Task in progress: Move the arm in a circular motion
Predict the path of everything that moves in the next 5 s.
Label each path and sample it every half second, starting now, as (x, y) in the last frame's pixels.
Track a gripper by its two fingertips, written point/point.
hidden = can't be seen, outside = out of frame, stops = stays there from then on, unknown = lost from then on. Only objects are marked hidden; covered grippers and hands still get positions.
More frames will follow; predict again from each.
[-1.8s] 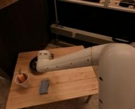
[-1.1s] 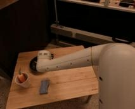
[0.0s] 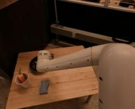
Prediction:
robot's right gripper: (54, 64)/(45, 70) (54, 64)/(45, 70) (57, 57)/(47, 63) (64, 48)/(55, 52) (77, 48)/(67, 50) (85, 56)/(75, 58) (79, 66)/(68, 68) (65, 67)/(54, 71) (54, 61)/(44, 67) (57, 53)/(48, 58) (69, 48)/(60, 52)

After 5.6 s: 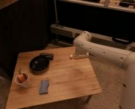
robot's right gripper: (84, 54)/(74, 56) (86, 65)/(75, 67) (74, 72)/(62, 76) (56, 69)/(44, 75) (52, 59)/(42, 66) (59, 49)/(50, 55) (72, 46)/(63, 50) (85, 51)/(74, 53) (85, 60)/(73, 62) (77, 71)/(65, 74) (61, 73)/(49, 78)

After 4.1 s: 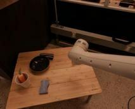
robot's right gripper: (84, 62)/(72, 65) (75, 73)/(62, 76) (58, 71)/(46, 77) (46, 60)/(35, 68) (49, 50)/(40, 57) (61, 46)/(51, 50) (74, 48)/(65, 51) (85, 56)/(74, 58) (82, 68)/(70, 70) (68, 73)/(56, 78) (51, 68)/(40, 75)

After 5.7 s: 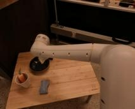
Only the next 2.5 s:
robot's right gripper: (50, 56)/(41, 63) (61, 49)/(52, 54) (76, 48)/(66, 52) (87, 56)/(77, 58) (88, 68)/(76, 70) (73, 70)/(61, 74)

